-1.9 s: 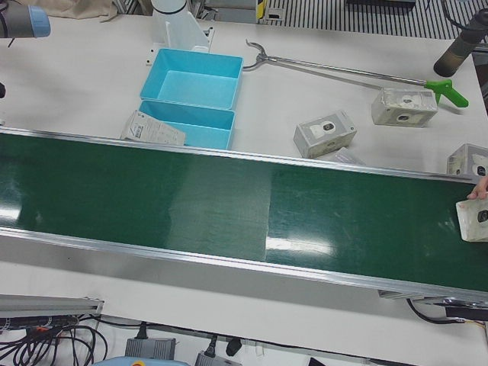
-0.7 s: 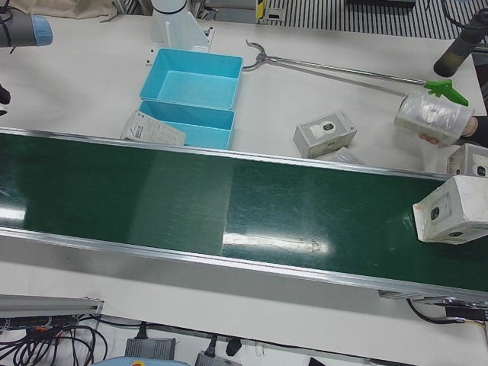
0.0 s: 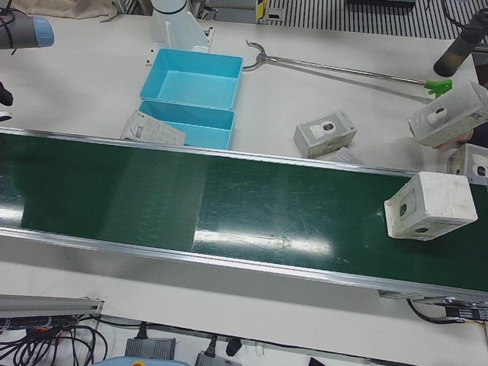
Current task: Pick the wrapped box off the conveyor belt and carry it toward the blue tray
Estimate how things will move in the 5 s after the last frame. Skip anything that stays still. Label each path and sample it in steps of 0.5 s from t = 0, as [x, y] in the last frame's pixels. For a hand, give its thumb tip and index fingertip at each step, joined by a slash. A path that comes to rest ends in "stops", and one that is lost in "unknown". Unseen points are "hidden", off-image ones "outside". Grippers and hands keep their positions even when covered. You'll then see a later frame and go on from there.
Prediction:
plastic-wrapped white box: [429, 206] [414, 204] [399, 202] [379, 200] [360, 197] [340, 195] [322, 193] [300, 191] [281, 189] [264, 187] [242, 184]
plastic-wrapped grey-white box: [450, 114] [445, 108] [439, 101] [407, 100] [376, 100] [344, 99] [393, 122] [392, 135] [410, 123] [434, 104] [415, 122]
human hand on the right: [462, 135]/[435, 146] [461, 132]/[440, 134] [460, 130]/[446, 122] [434, 130]/[422, 116] [408, 130]/[397, 110] [383, 130]/[373, 104] [458, 129]/[451, 97] [421, 147]/[416, 125] [430, 140]/[411, 128] [450, 128]/[414, 125] [431, 133]/[425, 116]

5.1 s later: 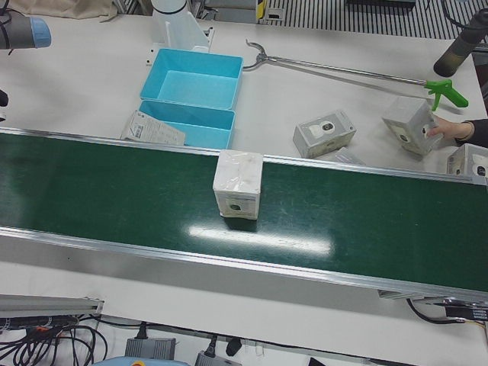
plastic-wrapped white box: [238, 184] [222, 182] [206, 180] [185, 178] [167, 175] [151, 173] [130, 172] [113, 170] [97, 168] [78, 165] [63, 164]
left five-fingered robot hand: [5, 103]/[5, 118] [6, 103]/[6, 118] [7, 103]/[7, 118] [7, 104]/[8, 119] [9, 105]/[10, 119] [10, 105]/[14, 118] [9, 102]/[13, 117] [8, 101]/[13, 116] [9, 101]/[14, 117] [11, 101]/[16, 119] [13, 105]/[19, 123]

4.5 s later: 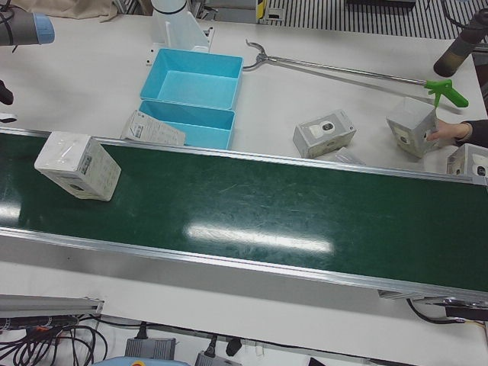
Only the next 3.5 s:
plastic-wrapped white box: [78, 165] [63, 164] [48, 162] [35, 160] [25, 158] [23, 155] [66, 129] [120, 96]
left five-fingered robot hand: [11, 101]/[16, 119] [13, 105]/[19, 123] [16, 108]/[22, 127] [19, 110]/[20, 140] [21, 111]/[18, 156] [26, 111]/[23, 175] [55, 92]/[69, 149] [91, 69]/[127, 111]

